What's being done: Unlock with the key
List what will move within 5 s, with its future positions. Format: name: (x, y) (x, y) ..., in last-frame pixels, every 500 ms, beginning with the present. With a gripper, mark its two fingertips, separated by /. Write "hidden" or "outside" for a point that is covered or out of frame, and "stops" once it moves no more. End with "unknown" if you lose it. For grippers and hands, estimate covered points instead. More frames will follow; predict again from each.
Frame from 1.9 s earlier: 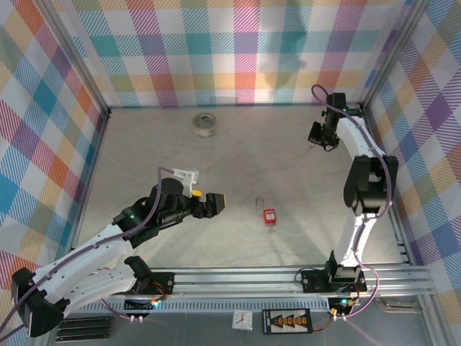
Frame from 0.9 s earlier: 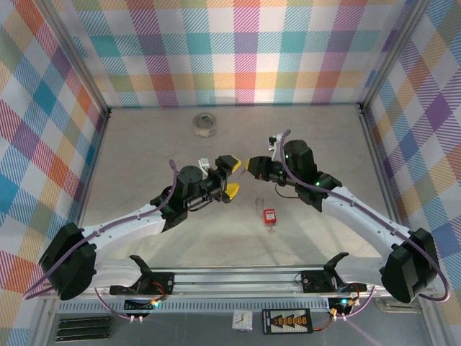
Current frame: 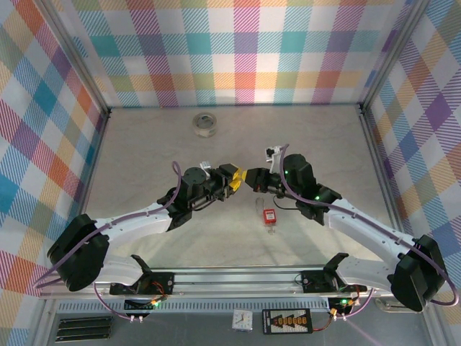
small metal key: (240, 177) (239, 180) (240, 179) (241, 177) (240, 178) (240, 179) (239, 180) (241, 182) (241, 182) (245, 188) (248, 194)
robot's left gripper: (241, 176)/(241, 169) (239, 173)/(239, 172) (237, 170)/(237, 170) (241, 160)/(241, 160) (241, 158)/(241, 158) (242, 159)/(242, 159) (243, 159)/(243, 159) (236, 163)/(243, 163) (154, 178)/(172, 161) (118, 218)/(134, 193) (111, 238)/(113, 211)
robot's right gripper: (243, 175)/(243, 175) (243, 178)/(243, 178) (240, 179)/(249, 180) (242, 177)/(246, 179) (239, 176)/(240, 177) (237, 175)/(238, 176) (237, 175)/(237, 175) (238, 177)/(238, 177) (244, 187)/(244, 187) (249, 195)/(249, 195) (252, 199)/(252, 199)

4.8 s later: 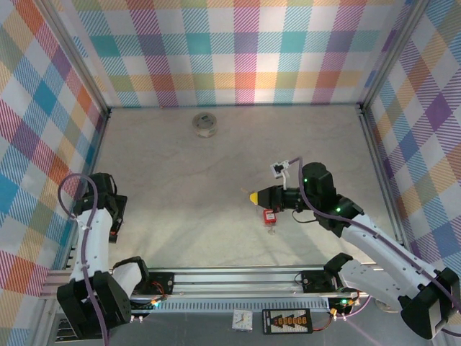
small metal key: (247, 192) (248, 196) (249, 199) (250, 200) (251, 200) (259, 197) (272, 193) (264, 202) (251, 214) stops
red padlock: (115, 230) (115, 230) (114, 230) (114, 230) (121, 222) (157, 190) (204, 173) (222, 184) (233, 200) (235, 203) (238, 205)
robot's left gripper: (111, 234)/(118, 207) (112, 238)/(111, 213) (113, 237)/(111, 216) (114, 236)/(113, 225) (118, 229)/(120, 220) (152, 190)/(159, 184) (201, 172)/(209, 175) (223, 189)/(224, 199) (230, 198)/(227, 208) (232, 201)/(229, 211) (234, 203)/(230, 213)
robot's right gripper: (251, 197)/(252, 197) (253, 202)/(253, 202) (254, 204)/(254, 204) (254, 205)/(254, 205) (255, 206)/(255, 205) (263, 203)/(263, 203) (273, 197)/(273, 197) (272, 199)/(272, 199) (256, 217)/(256, 217) stops

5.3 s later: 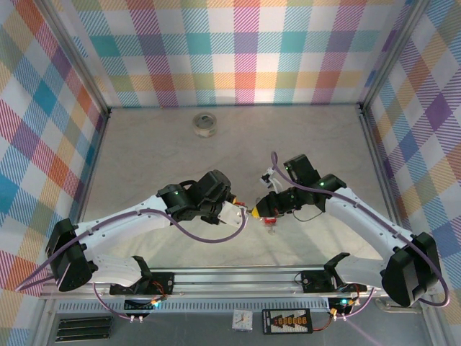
small metal key: (249, 211) (248, 212) (246, 213) (246, 216) (249, 216) (247, 216) (246, 217) (246, 225) stops
red padlock: (238, 205) (237, 206) (236, 210) (236, 213) (237, 215) (237, 215) (236, 215) (235, 221) (235, 222) (235, 223) (241, 223)
robot's left gripper: (234, 203)/(230, 213) (233, 205)/(230, 215) (231, 207)/(228, 217) (231, 211)/(228, 221) (233, 211)/(232, 221) (234, 211)/(232, 222) (232, 214)/(230, 224) (233, 219)/(230, 229) (230, 217)/(228, 227) (233, 223)/(231, 233) (240, 222)/(238, 232)
robot's right gripper: (254, 214)/(254, 214) (253, 216)/(253, 216) (250, 217)/(250, 217) (250, 219)/(251, 219) (253, 219)/(253, 219) (252, 220)/(252, 220) (250, 222)/(250, 222) (251, 227)/(251, 227) (246, 225)/(247, 225) (251, 230)/(251, 230) (250, 229)/(250, 229)

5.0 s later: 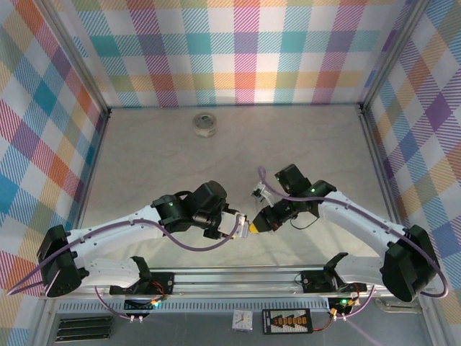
small metal key: (248, 227) (248, 219) (252, 216) (256, 213) (254, 210) (255, 201) (253, 199) (252, 200) (250, 200) (247, 202) (246, 204)
red padlock: (241, 223) (242, 218) (246, 216) (249, 214) (247, 208) (248, 197) (246, 195) (244, 196) (244, 197) (241, 199) (240, 201)
robot's left gripper: (240, 222)/(238, 232) (238, 218)/(237, 227) (239, 210)/(238, 218) (250, 216)/(250, 217) (244, 197)/(247, 220) (211, 176)/(232, 183) (227, 197)/(240, 183) (236, 202)/(246, 185) (234, 208)/(243, 191) (237, 203)/(242, 192) (240, 199)/(242, 195)
robot's right gripper: (250, 229)/(250, 229) (248, 223)/(248, 223) (247, 213)/(247, 214) (248, 214)/(249, 214) (251, 208)/(251, 208) (256, 200)/(256, 201) (254, 198)/(254, 198) (252, 200)/(252, 200) (251, 199)/(251, 199) (246, 202)/(247, 202) (246, 204)/(246, 204)

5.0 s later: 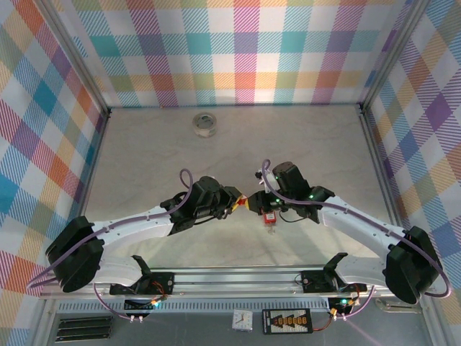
small metal key: (246, 204) (241, 209) (236, 216) (239, 220) (242, 225) (242, 229) (229, 232) (195, 221) (193, 221) (199, 227) (202, 230)
red padlock: (240, 201) (235, 203) (237, 200) (241, 206) (244, 211) (245, 216) (233, 219) (200, 212) (201, 214) (206, 219) (209, 220)
robot's left gripper: (240, 199)/(242, 195) (233, 202)/(235, 198) (236, 203)/(239, 203) (242, 211)/(245, 212) (244, 214)/(246, 215) (246, 221)/(248, 222) (235, 223)/(238, 224) (197, 209)/(201, 211) (192, 208)/(196, 211) (203, 217)/(207, 220) (206, 214)/(220, 224)
robot's right gripper: (246, 204)/(246, 204) (245, 203)/(255, 202) (256, 186)/(264, 188) (247, 197)/(250, 198) (247, 197)/(247, 197) (251, 195)/(254, 196) (259, 187)/(271, 191) (263, 188)/(277, 192) (267, 197)/(281, 200) (271, 199)/(286, 202) (272, 201)/(287, 203)

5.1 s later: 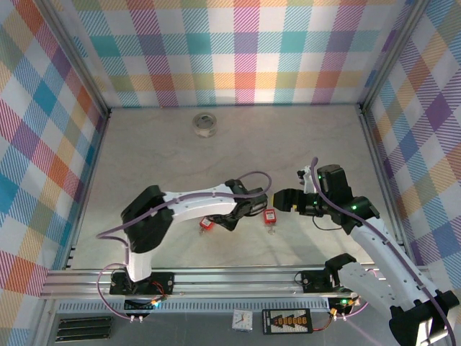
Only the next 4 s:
robot's left gripper: (207, 212)/(222, 221) (193, 213)/(210, 216) (202, 217)/(218, 220) (203, 222)/(219, 224) (197, 216)/(216, 217) (125, 176)/(152, 166) (138, 181)/(163, 177) (146, 167)/(171, 166) (148, 170)/(172, 169)
robot's right gripper: (272, 201)/(287, 203) (273, 203)/(288, 206) (272, 203)/(288, 206) (272, 203)/(288, 206) (273, 202)/(289, 205) (306, 182)/(332, 187) (311, 179)/(336, 181) (308, 169)/(334, 170) (311, 177)/(337, 179)

